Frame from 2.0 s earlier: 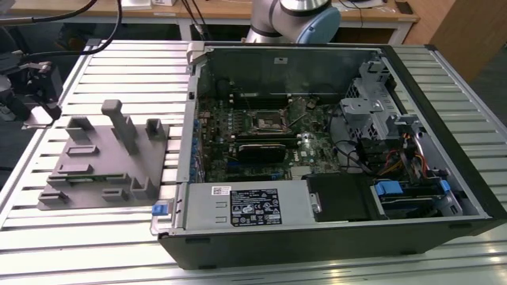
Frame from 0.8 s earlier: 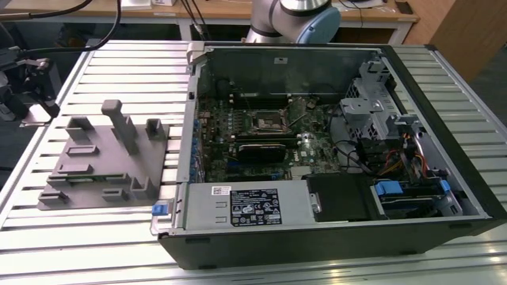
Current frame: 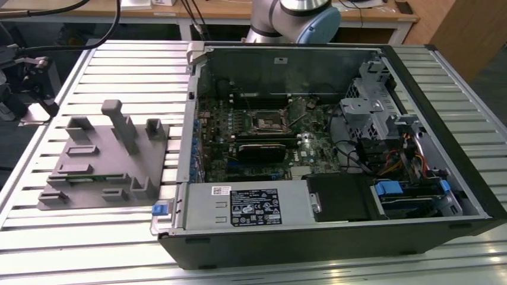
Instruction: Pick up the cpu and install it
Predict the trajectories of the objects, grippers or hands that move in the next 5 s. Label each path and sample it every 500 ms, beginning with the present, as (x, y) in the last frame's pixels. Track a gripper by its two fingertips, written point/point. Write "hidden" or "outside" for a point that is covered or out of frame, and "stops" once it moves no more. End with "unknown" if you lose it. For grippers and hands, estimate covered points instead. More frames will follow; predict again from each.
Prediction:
silver CPU chip: (35, 114) (35, 113) (34, 113) (33, 112) (33, 111) (32, 111) (32, 110) (32, 110) (31, 108) (29, 105) (27, 103)
gripper: (59, 120)/(33, 121) (58, 119)/(32, 120) (58, 118)/(31, 119) (57, 117)/(31, 119) (57, 117)/(30, 118) (57, 117)/(30, 118) (57, 116)/(30, 117) (56, 116)/(30, 117) (56, 115)/(29, 116) (53, 112)/(26, 113) (51, 109)/(24, 110)

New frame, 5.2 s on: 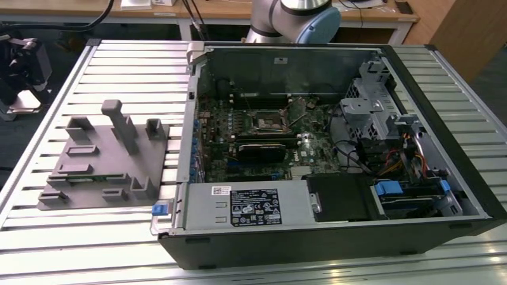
silver CPU chip: (26, 101) (24, 99) (22, 97) (19, 93) (20, 91) (24, 89) (27, 87) (31, 85) (33, 82) (36, 80) (44, 78)
gripper: (51, 108)/(23, 109) (50, 106)/(22, 107) (48, 104)/(20, 105) (46, 101)/(18, 102) (43, 98)/(15, 99) (50, 95)/(21, 96) (56, 94)/(27, 95) (58, 92)/(29, 93) (59, 90)/(30, 91) (59, 87)/(30, 88) (69, 86)/(40, 87)

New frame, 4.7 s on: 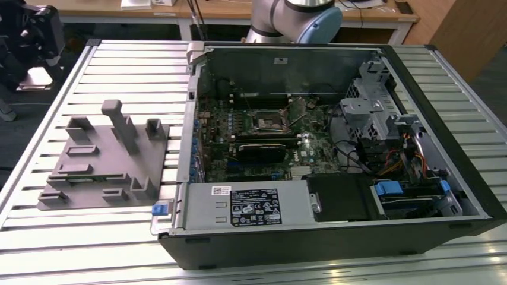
silver CPU chip: (36, 78) (49, 78) (64, 78) (80, 78) (97, 78) (111, 78) (123, 78) (132, 78) (141, 77) (151, 77) (160, 77)
gripper: (62, 86)/(33, 87) (74, 86)/(45, 87) (88, 86)/(59, 87) (102, 85)/(73, 86) (117, 85)/(88, 86) (132, 85)/(104, 86) (143, 85)/(115, 86) (152, 85)/(124, 86) (160, 85)/(132, 85) (168, 84)/(141, 85) (176, 84)/(149, 85)

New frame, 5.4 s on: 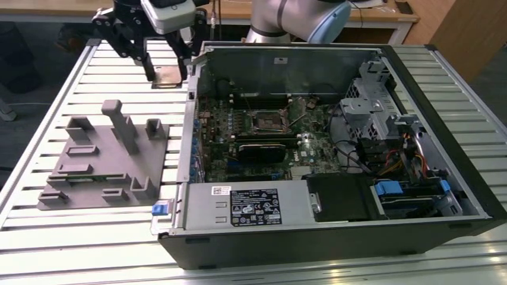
silver CPU chip: (167, 77) (173, 77) (178, 77) (184, 77) (191, 77) (201, 77) (215, 76) (226, 75) (237, 73) (247, 71) (257, 70)
gripper: (184, 84)/(157, 85) (190, 84)/(163, 85) (195, 84)/(167, 85) (200, 83)/(173, 84) (206, 83)/(179, 84) (216, 83)/(189, 84) (229, 83)/(202, 84) (240, 81)/(214, 82) (250, 79)/(224, 80) (259, 76)/(233, 77) (267, 74)/(242, 74)

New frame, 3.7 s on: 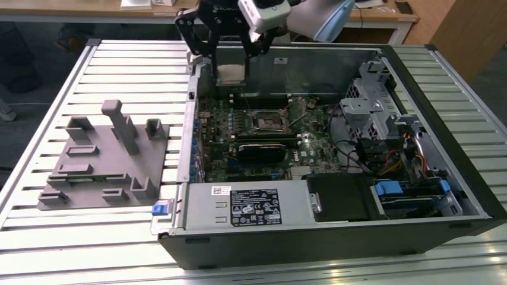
silver CPU chip: (231, 74) (241, 73) (251, 71) (261, 69) (271, 67) (275, 67) (278, 67) (280, 67) stops
gripper: (244, 80)/(218, 81) (253, 78)/(227, 79) (262, 75)/(237, 75) (272, 73)/(247, 74) (282, 72)/(257, 73) (289, 72)/(265, 72) (293, 71)/(268, 72) stops

